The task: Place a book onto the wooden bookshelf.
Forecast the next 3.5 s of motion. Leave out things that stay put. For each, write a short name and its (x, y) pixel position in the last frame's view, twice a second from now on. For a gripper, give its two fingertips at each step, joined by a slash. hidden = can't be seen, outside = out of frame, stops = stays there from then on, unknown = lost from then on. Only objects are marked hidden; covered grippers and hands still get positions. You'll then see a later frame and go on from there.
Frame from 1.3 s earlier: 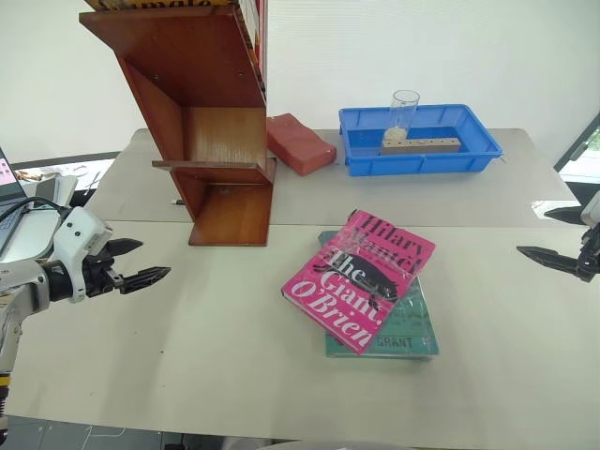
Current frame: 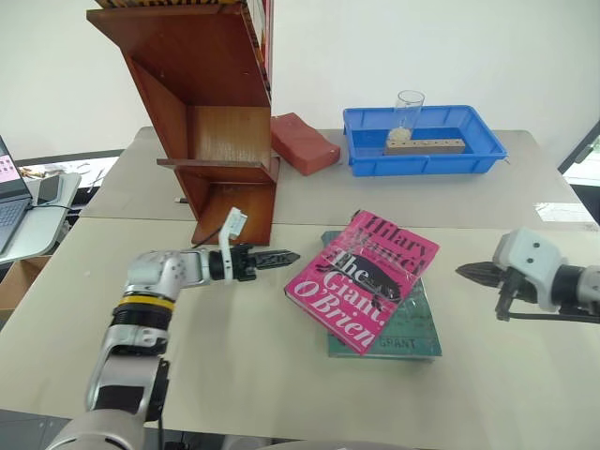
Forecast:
pink paperback book: (361, 277) (355, 274) (348, 270) (366, 191) (345, 136) (281, 136) (232, 143) (226, 147)
left gripper: (300, 256)/(295, 259) (315, 257)/(310, 260) (319, 263)/(315, 267) (333, 210)/(328, 209) (298, 154)/(299, 141) (240, 144)/(246, 126) (205, 151)/(210, 130) (189, 165)/(176, 109)
right gripper: (456, 270)/(459, 272) (429, 274)/(432, 277) (401, 271)/(403, 275) (454, 249)/(457, 251) (471, 190)/(473, 193) (440, 161)/(442, 164) (427, 161)/(429, 164) (431, 162)/(433, 165)

